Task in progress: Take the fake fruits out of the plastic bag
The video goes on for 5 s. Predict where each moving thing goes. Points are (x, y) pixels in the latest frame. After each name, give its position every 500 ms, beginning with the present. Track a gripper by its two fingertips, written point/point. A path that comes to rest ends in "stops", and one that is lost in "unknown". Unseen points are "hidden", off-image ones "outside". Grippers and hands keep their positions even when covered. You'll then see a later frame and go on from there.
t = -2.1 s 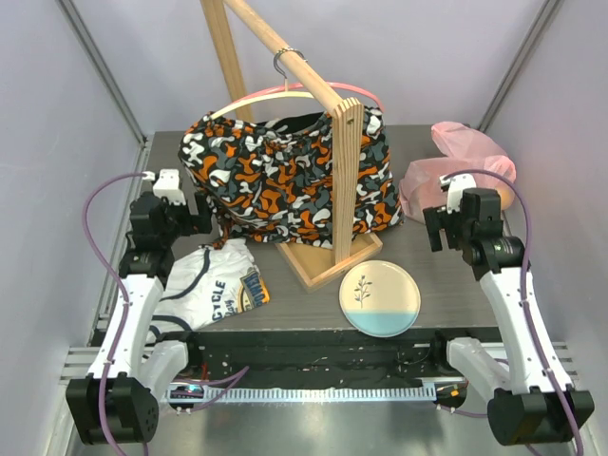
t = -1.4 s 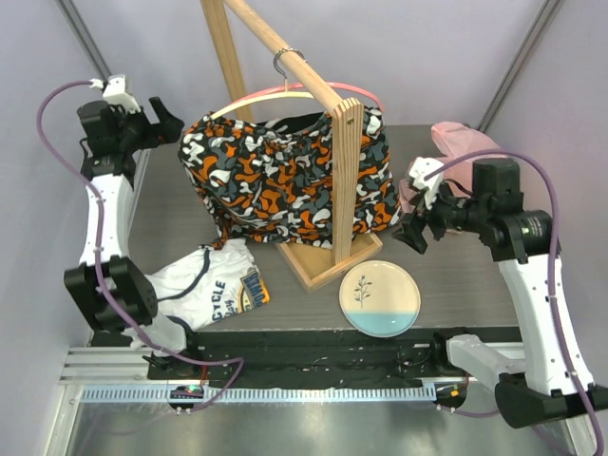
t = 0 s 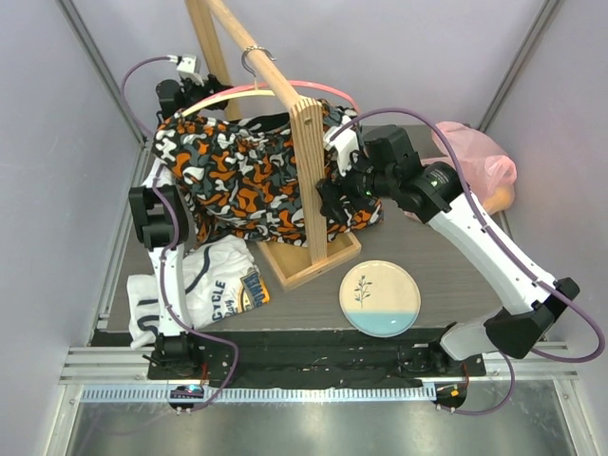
wooden clothes rack: (270, 141) (274, 138) (267, 129) (253, 128) (229, 113) (217, 111) (203, 111) stops
orange camouflage garment on hangers: (266, 175) (274, 174) (295, 158) (295, 160) (272, 144) (267, 141) (261, 135) stops
robot's left gripper: (217, 82)/(234, 86) (210, 60)/(221, 62) (162, 101)/(171, 101) (148, 109)/(153, 109) (129, 89)/(135, 89) (114, 102)/(121, 101) (81, 101)/(108, 99) (93, 146)/(136, 144) (221, 138)/(247, 166) (319, 170)/(333, 203) (313, 177)/(332, 202)
robot's right gripper: (323, 210)/(344, 184) (339, 200)/(362, 178) (378, 158)/(407, 145) (361, 159)/(379, 144) (347, 138)/(363, 126) (345, 151)/(360, 138) (311, 124)/(321, 115) (343, 148)/(364, 129) (471, 123)/(510, 112) (482, 178)/(514, 160) (453, 189)/(453, 189)

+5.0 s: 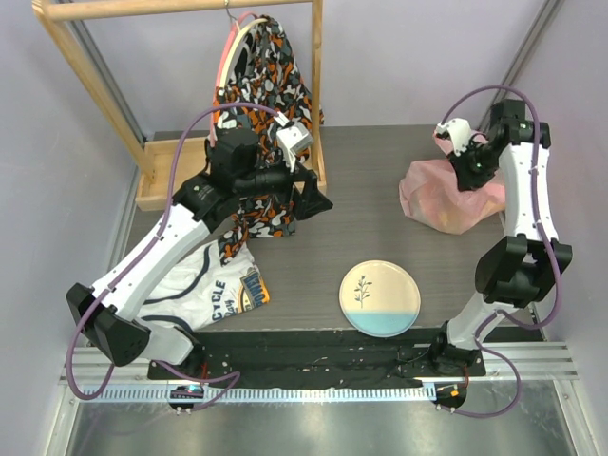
pink plastic bag: (457, 185) (457, 188) (452, 191) (435, 177) (421, 172) (410, 174) (403, 174) (399, 173) (380, 189) (373, 199) (373, 198)
yellow lemon: hidden hidden hidden (447, 199) (436, 200) (417, 202) (406, 203) (404, 203) (381, 219) (371, 224) (370, 223)
yellow pear: (494, 205) hidden hidden hidden hidden (431, 199) (431, 200) (430, 200) (409, 223) (400, 230) (400, 229)
robot's left gripper: (313, 177)/(333, 203) (303, 169)/(328, 189) (311, 170)/(332, 192) (312, 167)/(335, 188) (313, 141)/(338, 163) (335, 141)/(358, 167) (379, 143)/(391, 178) (365, 140)/(365, 140) (316, 161)/(316, 161) (318, 191)/(318, 191) (315, 190)/(315, 190)
robot's right gripper: (458, 189)/(459, 188) (377, 166)/(389, 154) (452, 183)/(477, 155) (440, 169)/(440, 169) (363, 157)/(374, 156) (395, 136)/(421, 128) (383, 136)/(408, 131) (390, 120)/(390, 120) (409, 149)/(411, 148) (349, 160)/(371, 148) (349, 163)/(362, 152)

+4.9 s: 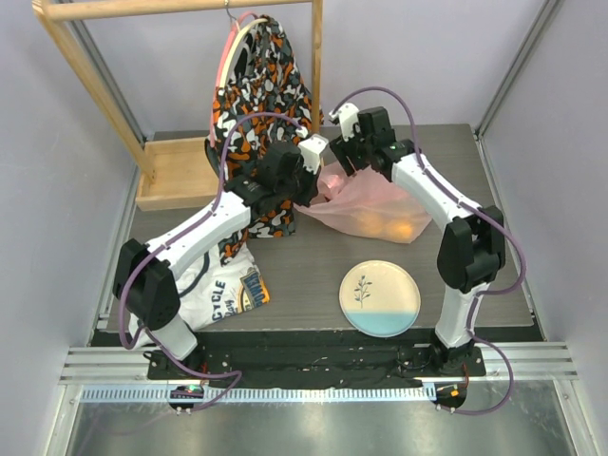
pink plastic bag: (372, 200) (374, 180) (386, 141) (374, 188) (372, 188) (372, 193) (366, 188) (364, 186) (362, 186) (360, 182) (363, 177)
yellow lemon: (370, 224) (371, 216) (386, 171) (373, 197) (372, 199) (367, 200) (364, 194) (362, 192) (360, 188) (359, 185) (358, 183)
yellow pear: (400, 230) (401, 222) (408, 180) (403, 200) (401, 201) hidden (383, 197) hidden hidden hidden hidden
robot's left gripper: (316, 191)/(316, 191) (331, 138)/(331, 138) (344, 94)/(344, 94) (317, 202)/(322, 205) (320, 200)/(321, 200) (318, 197)/(318, 197) (313, 197)/(313, 197) (309, 195)/(309, 195) (310, 199)/(310, 199) (313, 198)/(313, 198) (316, 189)/(317, 189)
robot's right gripper: (345, 164)/(363, 150) (388, 118)/(388, 118) (444, 97)/(444, 97) (424, 228)/(443, 219) (386, 176)/(387, 175) (385, 235)/(385, 235) (371, 191)/(371, 191) (364, 197)/(382, 185) (362, 195)/(378, 184) (358, 187)/(372, 177) (361, 191)/(374, 179)

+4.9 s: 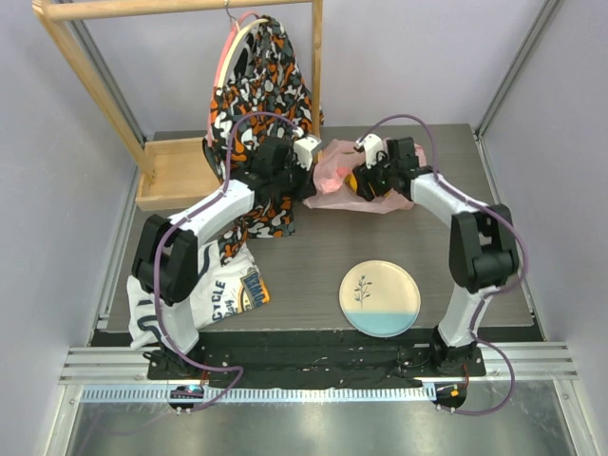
pink plastic bag: (363, 178) (366, 172) (370, 169) (371, 169) (371, 170) (370, 176) (369, 185) stops
yellow lemon: (359, 181) (353, 190) (357, 249) (357, 272) stops
yellow pear: hidden hidden hidden hidden hidden (388, 188) hidden hidden (391, 195) (392, 196) (372, 157)
robot's left gripper: (316, 192)/(316, 192) (320, 184)/(320, 184) (320, 183)/(321, 183) (321, 182)/(322, 182) (322, 181)/(322, 181) (325, 183)/(325, 183) (321, 194)/(322, 194) (323, 196)/(324, 196) (323, 197)/(324, 197) (323, 197)/(324, 197) (325, 189)/(325, 189)
robot's right gripper: (360, 191)/(373, 180) (362, 197)/(374, 182) (366, 264)/(365, 244) (366, 281)/(365, 262) (367, 281)/(366, 252) (350, 166)/(364, 145) (392, 223)/(405, 212) (383, 193)/(395, 182) (393, 204)/(414, 185) (396, 209)/(411, 194) (370, 171)/(388, 155)

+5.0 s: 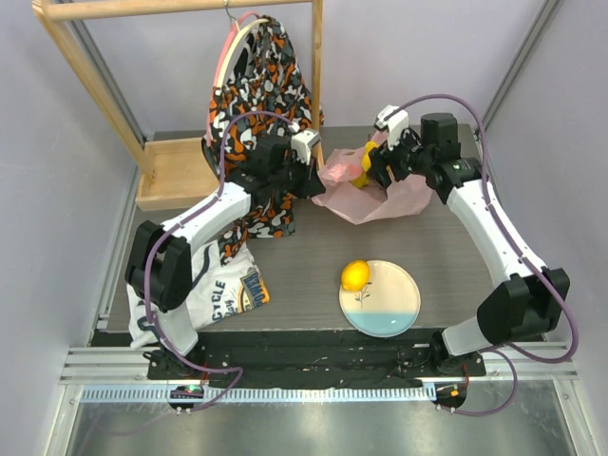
pink plastic bag: (373, 186) (371, 186) (371, 190) (370, 195) (373, 200) (380, 196) (383, 188) (384, 186) (385, 183) stops
yellow pear: (372, 157) (371, 207) (381, 264) (386, 274) (384, 281) stops
green starfruit: hidden hidden hidden hidden hidden hidden (399, 180) (400, 182) (396, 179) (395, 179) (388, 184)
bunch of small brown fruits: hidden (369, 175) hidden hidden hidden hidden (377, 183) (378, 183) (378, 177) (376, 176) hidden
robot's left gripper: (325, 189)/(325, 189) (325, 186)/(326, 186) (324, 187)/(325, 188) (325, 191)/(325, 192) (331, 189)/(331, 189) (339, 173)/(339, 173) (332, 187)/(332, 187) (338, 191)/(338, 191) (347, 199)/(347, 200) (347, 196)/(347, 196) (345, 179)/(345, 179)
robot's right gripper: (370, 171)/(388, 155) (372, 222)/(382, 202) (389, 281)/(391, 261) (390, 280)/(394, 253) (396, 225)/(407, 199) (360, 197)/(363, 194) (394, 181)/(399, 179) (407, 178)/(414, 176) (388, 176)/(408, 172) (388, 173)/(404, 169) (378, 174)/(391, 166)

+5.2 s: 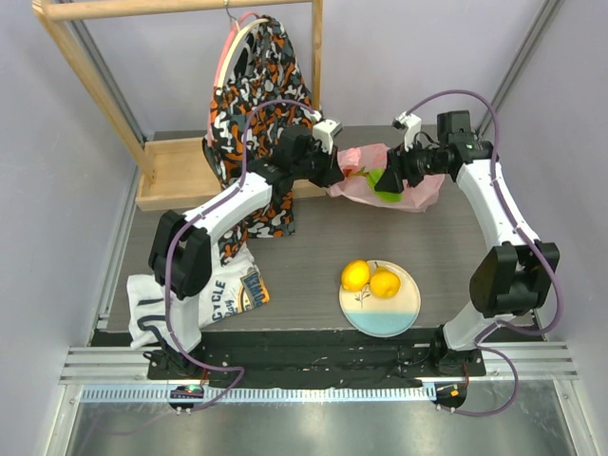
pink plastic bag: (388, 180) (386, 179) (386, 179) (385, 179) (384, 180) (383, 183) (381, 189) (379, 196) (381, 190) (380, 189) (376, 193)
green starfruit: (384, 185) (400, 253) (408, 293) stops
bunch of small brown fruits: hidden hidden (383, 178) (382, 178) (380, 180) hidden hidden (376, 189) (379, 183) hidden hidden
yellow starfruit: (359, 173) (361, 176) (363, 178) (363, 178) (363, 178) (360, 182) (361, 188) (359, 189) stops
robot's left gripper: (344, 177)/(344, 177) (342, 179)/(342, 179) (335, 189)/(335, 189) (335, 189)/(335, 189) (337, 192)/(337, 192) (335, 193)/(335, 194) (337, 197)/(337, 197) stops
robot's right gripper: (376, 187)/(387, 178) (412, 294)/(411, 273) (409, 297)/(405, 277) (414, 294)/(406, 261) (383, 177)/(394, 162) (379, 204)/(383, 201) (361, 195)/(376, 190) (347, 181)/(368, 183) (361, 177)/(364, 178) (353, 187)/(368, 188) (353, 188)/(358, 189)

